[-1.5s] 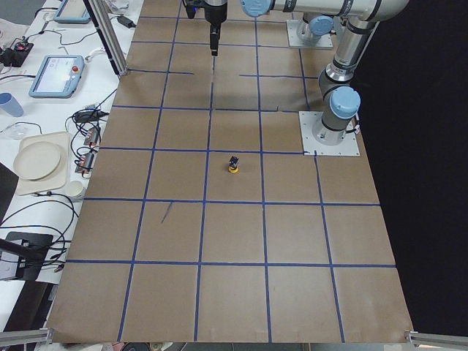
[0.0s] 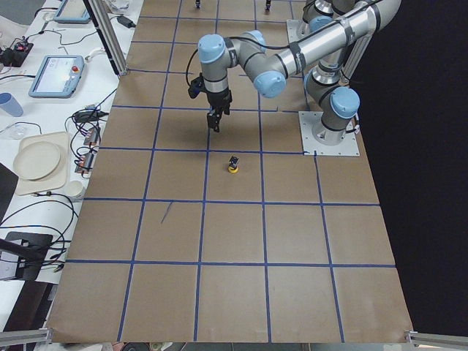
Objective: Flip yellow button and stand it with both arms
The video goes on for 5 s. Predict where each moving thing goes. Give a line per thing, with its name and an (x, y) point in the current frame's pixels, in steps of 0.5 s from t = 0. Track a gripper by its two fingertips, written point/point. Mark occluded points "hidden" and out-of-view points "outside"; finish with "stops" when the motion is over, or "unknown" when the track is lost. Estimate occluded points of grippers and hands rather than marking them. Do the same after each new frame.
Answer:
yellow and black push button: (233, 165) (233, 165) (233, 165) (233, 165) (233, 165) (233, 164) (231, 149) (229, 123) hidden hidden hidden
robot's left gripper: (219, 132)/(228, 116) (217, 163)/(226, 146) (228, 169)/(236, 151) (229, 172)/(239, 156) (233, 172)/(240, 156) (234, 167)/(238, 160) (232, 151)/(236, 143) (229, 97)/(232, 88) (229, 51)/(231, 41) (228, 14)/(229, 4) outside

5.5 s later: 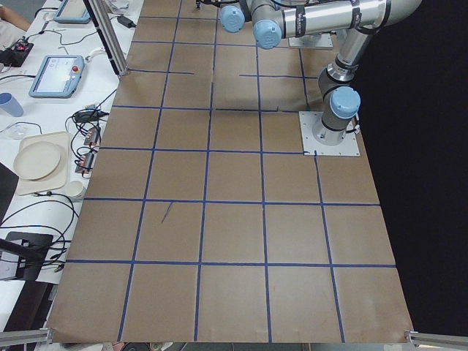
robot's left gripper: outside outside outside outside outside outside outside outside (223, 4)/outside (220, 40)/(220, 19) (218, 57)/(221, 43)

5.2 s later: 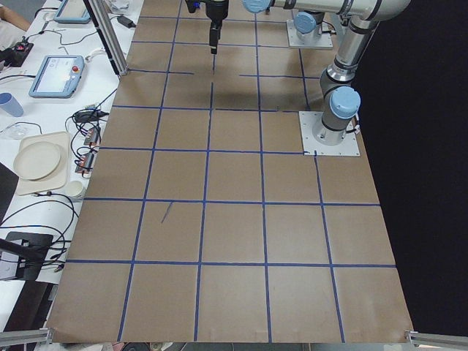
robot's right gripper: outside outside outside outside (234, 0)/outside (235, 2)/(229, 1) (234, 4)/(229, 4) (234, 5)/(228, 4) (235, 2)/(225, 1) outside outside

